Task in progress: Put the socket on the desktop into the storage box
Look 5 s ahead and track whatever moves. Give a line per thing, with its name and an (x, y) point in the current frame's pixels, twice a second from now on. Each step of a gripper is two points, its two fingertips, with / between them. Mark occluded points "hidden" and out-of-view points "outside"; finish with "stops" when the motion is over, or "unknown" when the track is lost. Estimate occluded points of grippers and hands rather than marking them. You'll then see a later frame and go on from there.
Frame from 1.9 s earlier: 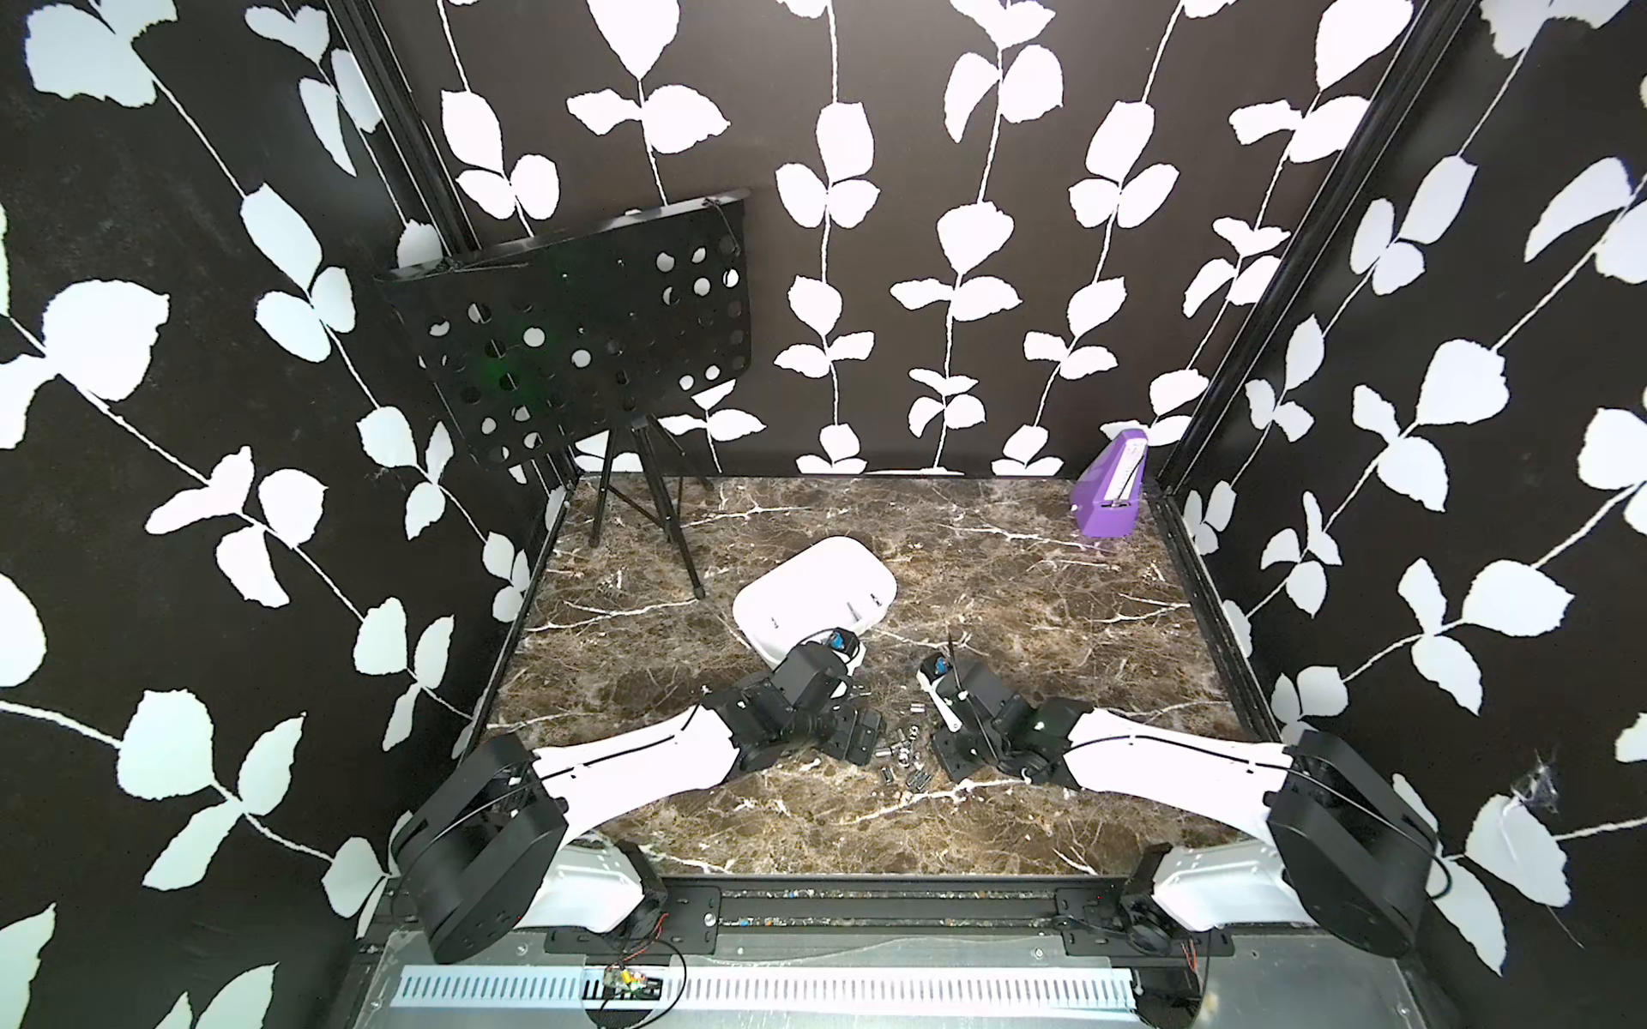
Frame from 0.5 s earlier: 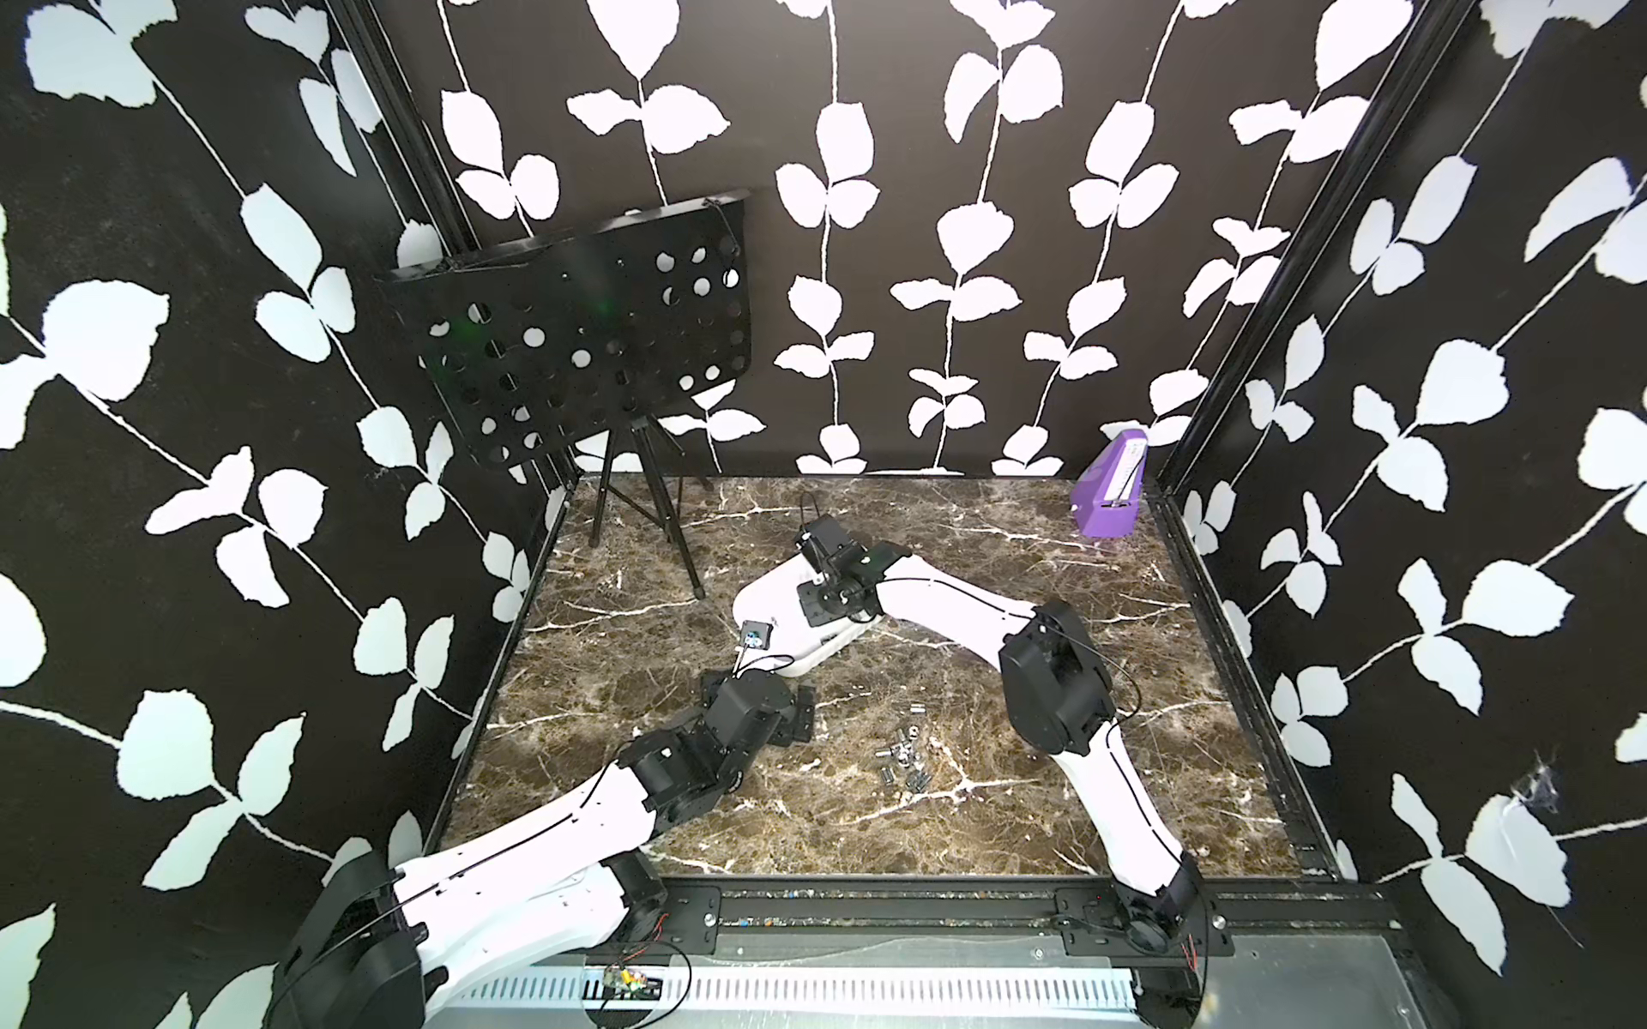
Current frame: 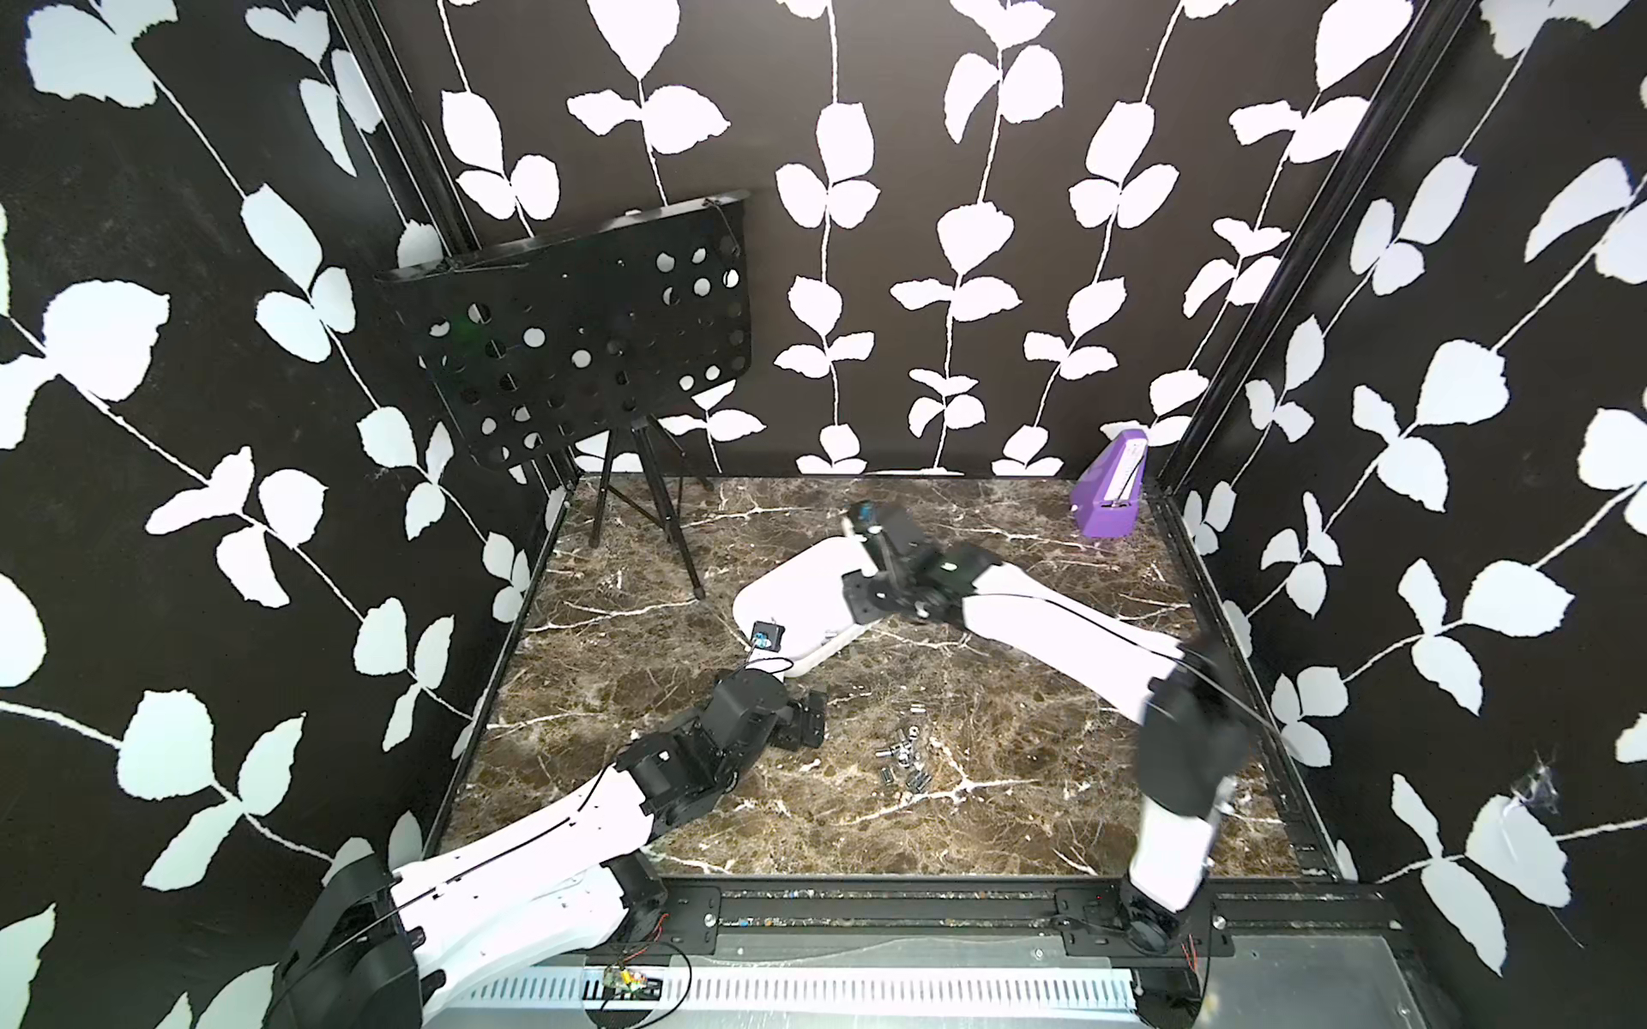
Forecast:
robot's left gripper: (764, 673)/(826, 688) (808, 686)/(863, 712) (822, 697)/(875, 723) (821, 697)/(875, 722) (821, 696)/(875, 722) (821, 696)/(875, 721) (818, 697)/(872, 722) (793, 676)/(852, 698) (745, 667)/(810, 678) stops
robot's right gripper: (843, 595)/(870, 587) (953, 710)/(986, 693) (930, 726)/(958, 710) (914, 712)/(938, 701) (914, 714)/(937, 704) (910, 714)/(932, 704) (913, 708)/(923, 704) (936, 688)/(944, 685) (912, 625)/(921, 623) (819, 577)/(828, 576) (817, 591)/(838, 589)

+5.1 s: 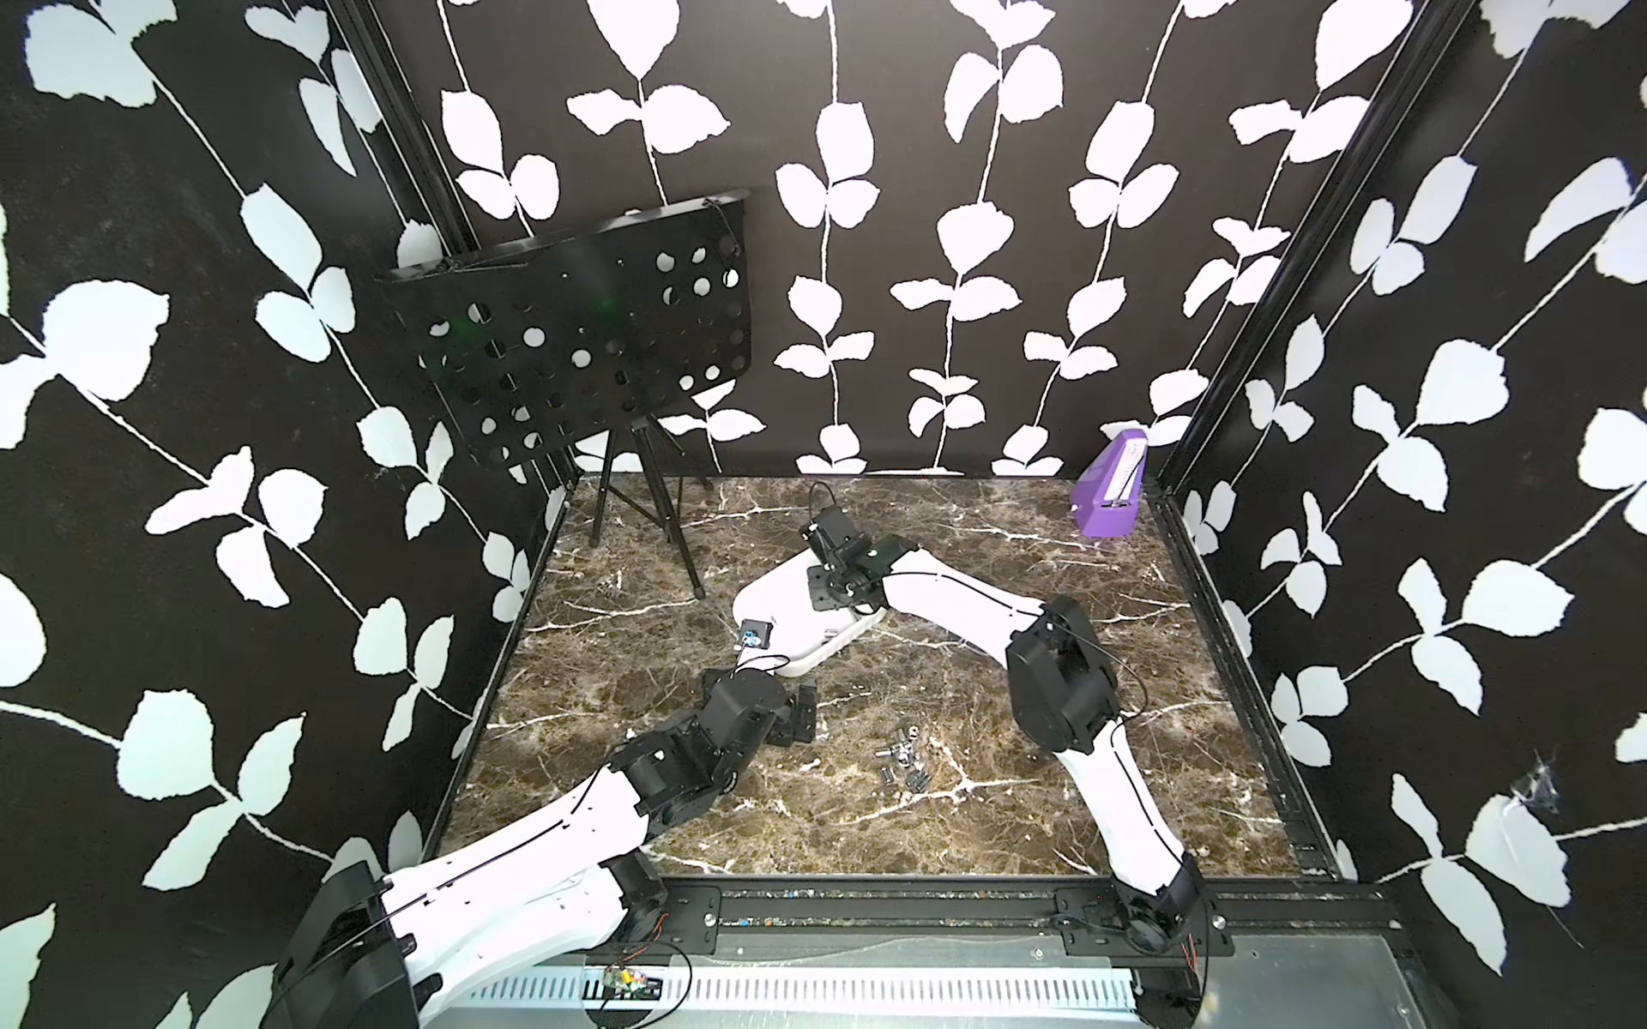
robot's left gripper: (749, 672)/(814, 682) (791, 674)/(850, 695) (827, 693)/(880, 719) (816, 699)/(869, 725) (811, 698)/(865, 724) (809, 695)/(864, 720) (809, 695)/(864, 719) (809, 694)/(864, 718) (807, 691)/(863, 715) (766, 675)/(828, 693) (746, 674)/(810, 685)
robot's right gripper: (817, 590)/(839, 587) (906, 629)/(931, 621) (944, 718)/(968, 704) (927, 741)/(947, 727) (916, 741)/(934, 728) (909, 742)/(925, 729) (905, 742)/(920, 730) (907, 739)/(916, 731) (918, 730)/(925, 725) (922, 660)/(930, 656) (812, 593)/(820, 590)

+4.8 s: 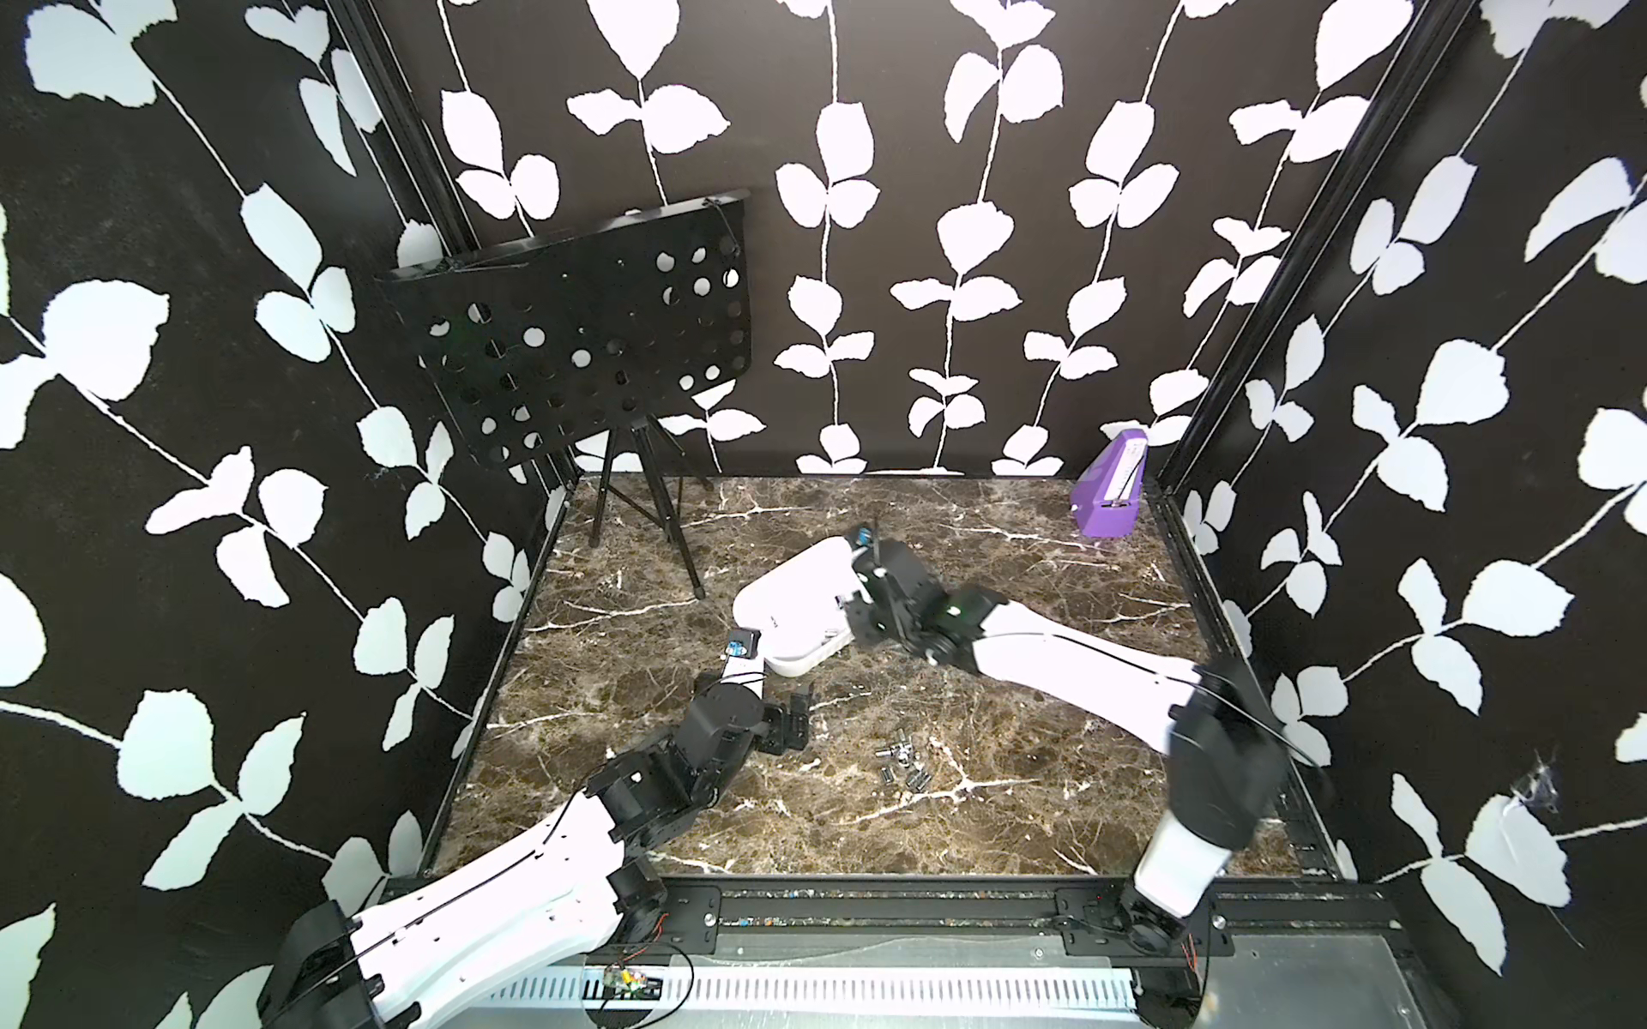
robot's left gripper: (747, 673)/(810, 685) (747, 676)/(811, 687) (760, 678)/(822, 693) (806, 688)/(859, 712) (817, 692)/(870, 717) (804, 691)/(860, 713) (798, 685)/(856, 707) stops
robot's right gripper: (854, 603)/(862, 599) (804, 600)/(815, 596) (832, 594)/(855, 587) (943, 739)/(968, 727) (920, 776)/(945, 763) (894, 767)/(919, 753) stops

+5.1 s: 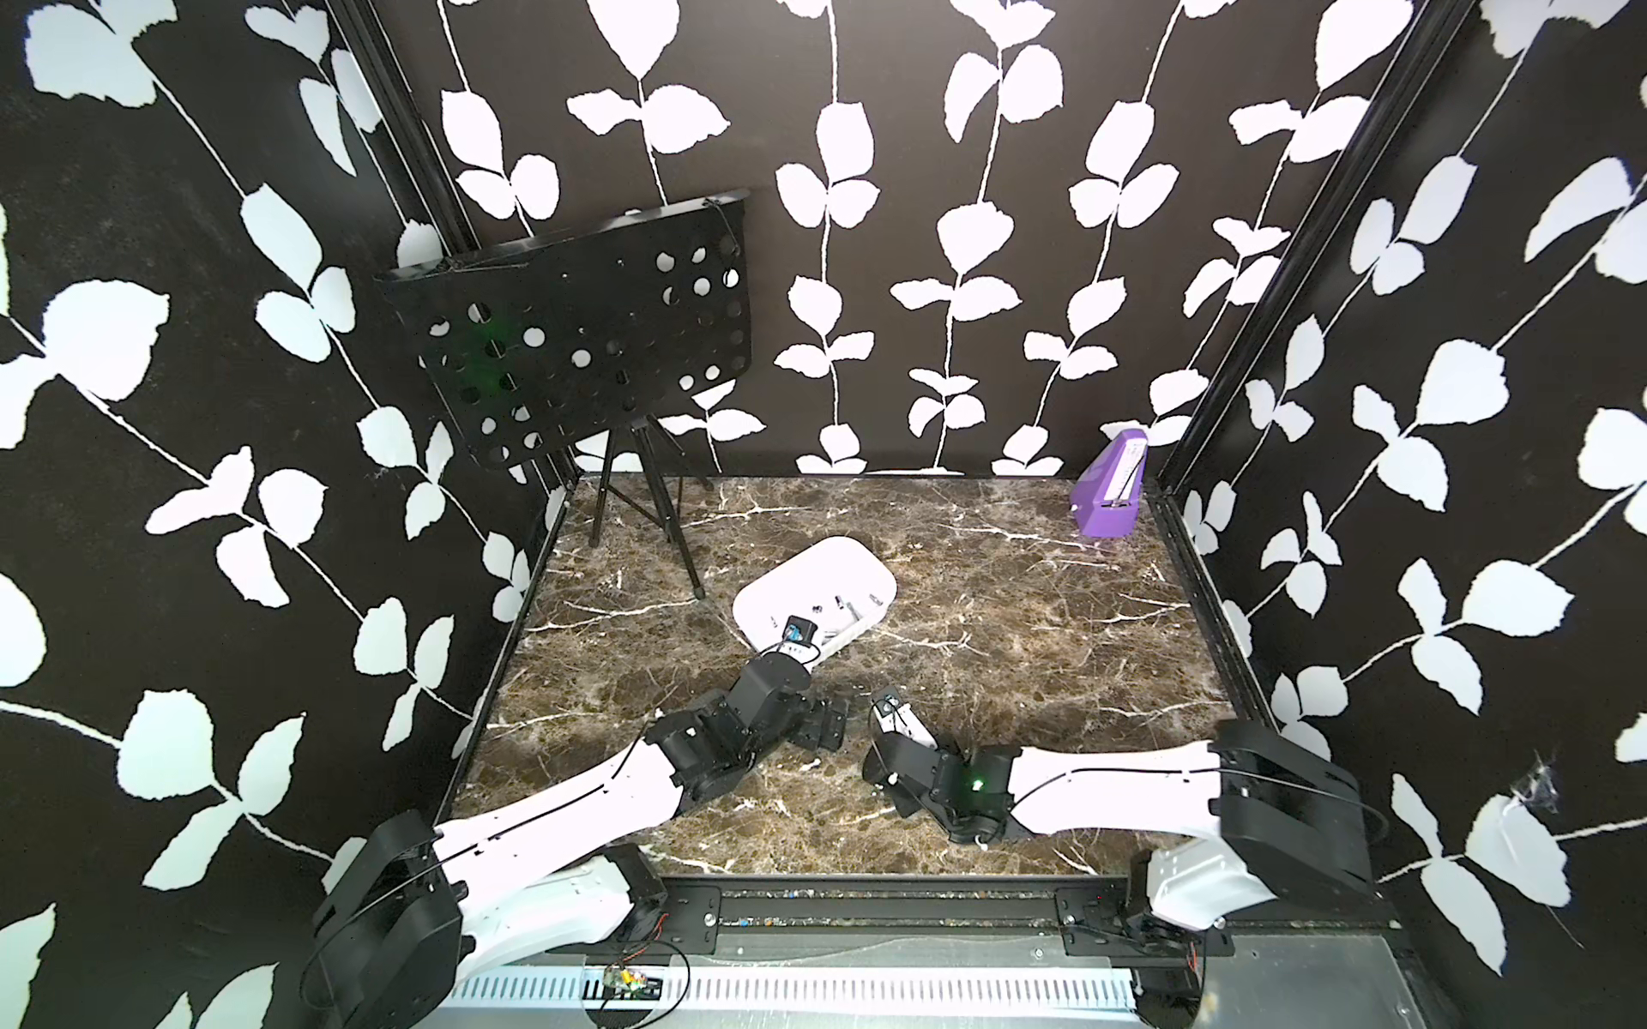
robot's left gripper: (792, 677)/(850, 697) (763, 670)/(825, 685) (743, 669)/(808, 679) (739, 675)/(801, 681) (762, 677)/(818, 688) (819, 699)/(862, 718) (822, 706)/(872, 727) (817, 703)/(868, 723) (815, 702)/(867, 722) stops
robot's right gripper: (894, 754)/(907, 747) (915, 701)/(928, 695) (825, 592)/(838, 589) (812, 599)/(827, 595) (847, 589)/(871, 582) (960, 732)/(979, 725) (936, 773)/(953, 766) (906, 760)/(920, 755) (909, 755)/(922, 750) (910, 758)/(916, 755) (927, 733)/(930, 731)

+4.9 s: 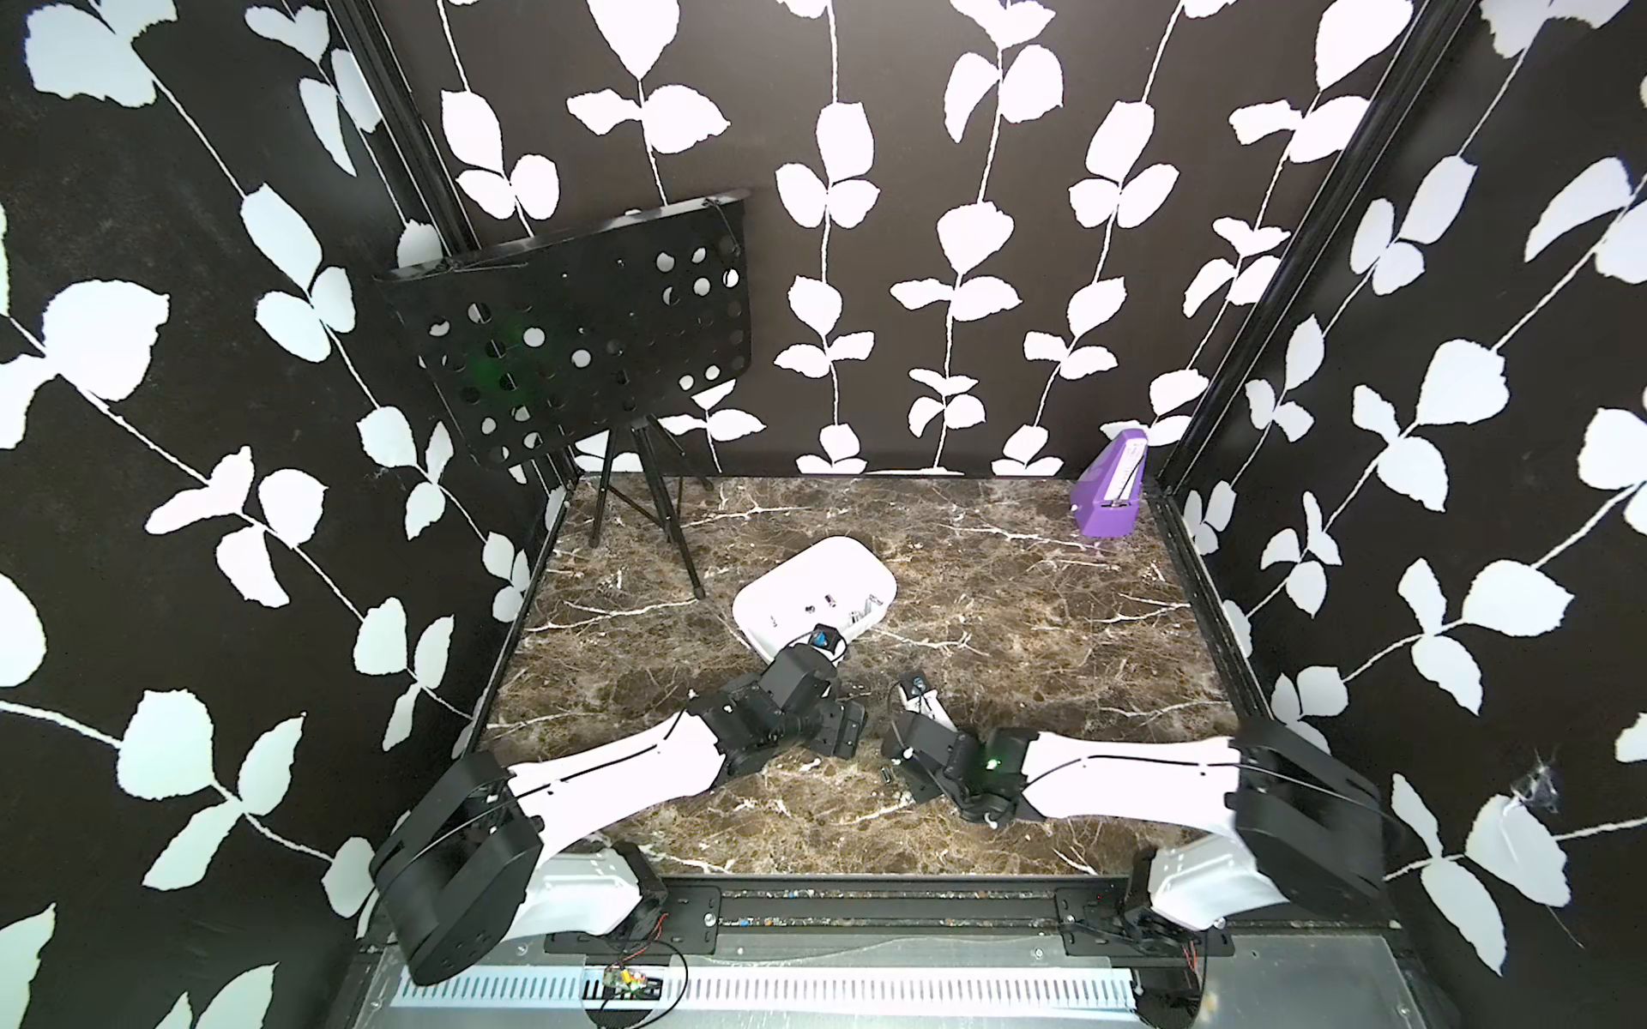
robot's left gripper: (812, 699)/(865, 718) (780, 681)/(838, 696) (726, 675)/(790, 678) (728, 680)/(792, 684) (779, 685)/(836, 702) (832, 704)/(881, 725) stops
robot's right gripper: (921, 746)/(924, 745) (928, 658)/(931, 657) (816, 597)/(819, 597) (811, 604)/(834, 599) (908, 639)/(938, 632) (958, 776)/(991, 762) (935, 800)/(966, 786) (926, 804)/(952, 791) (915, 799)/(941, 786) stops

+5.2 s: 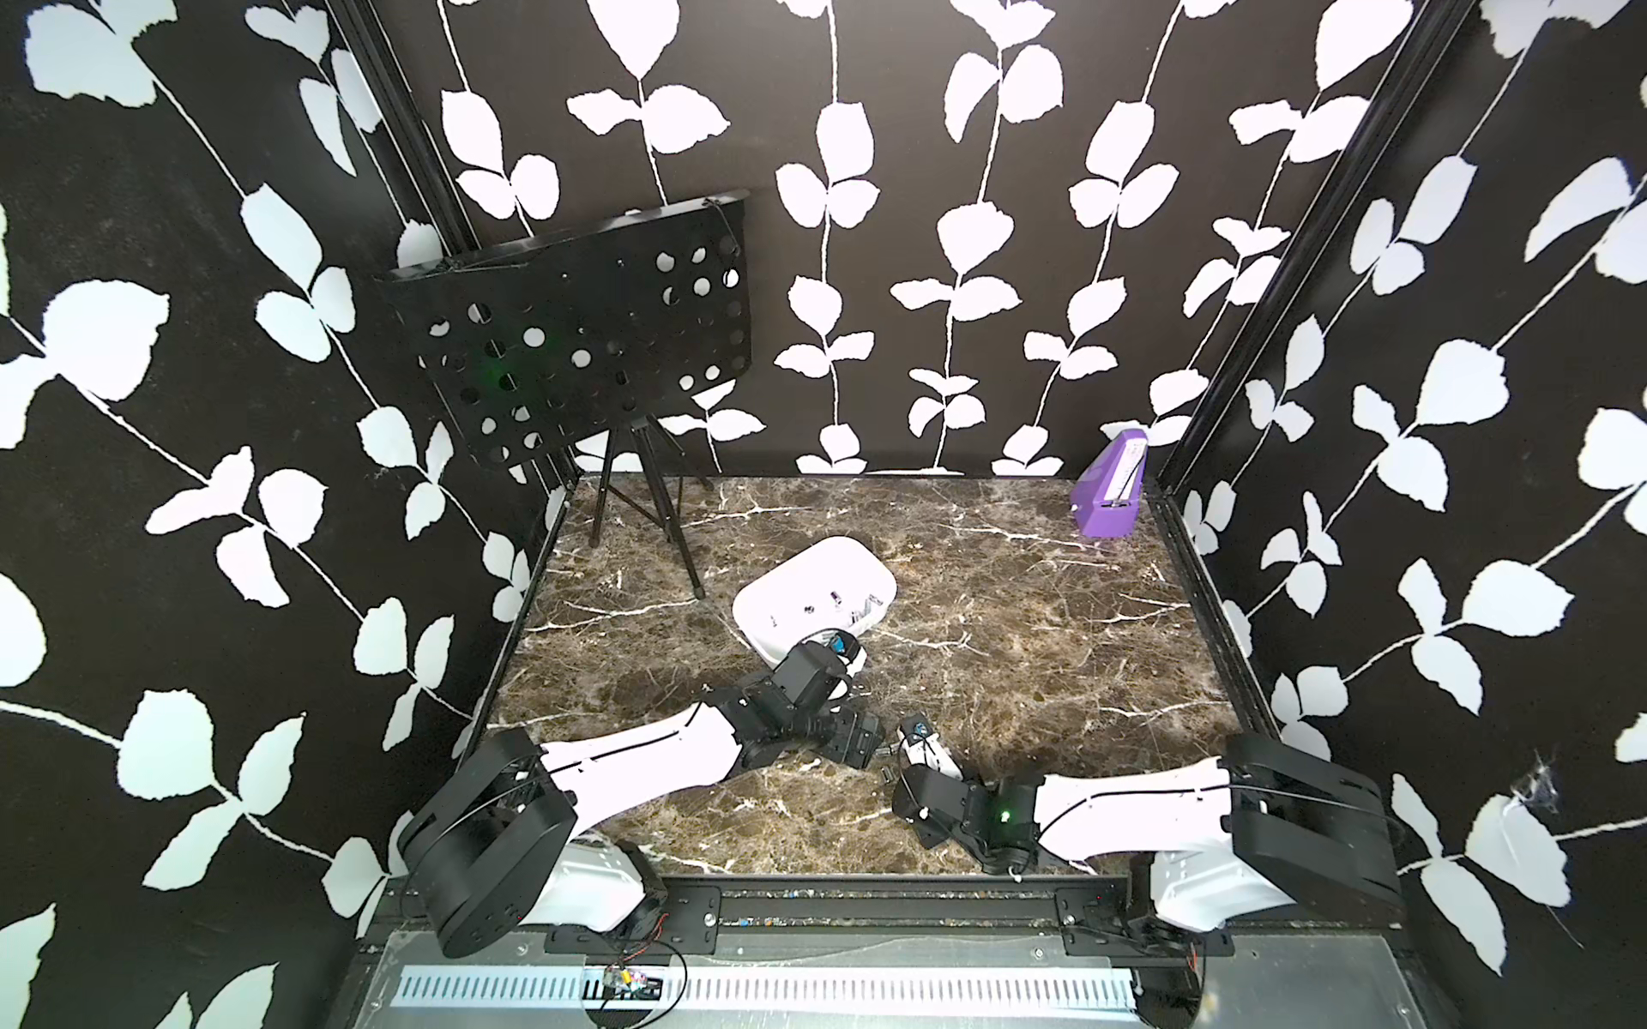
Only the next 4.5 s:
robot's left gripper: (835, 715)/(883, 736) (831, 713)/(881, 734) (811, 688)/(864, 708) (745, 670)/(807, 680) (725, 670)/(789, 675) (750, 680)/(811, 691) stops
robot's right gripper: (912, 790)/(930, 781) (918, 789)/(931, 782) (940, 782)/(953, 776) (883, 646)/(892, 643) (853, 629)/(871, 623) (945, 632)/(982, 631) (944, 637)/(975, 636) (952, 627)/(969, 628) (955, 622)/(962, 623) (963, 634)/(968, 635)

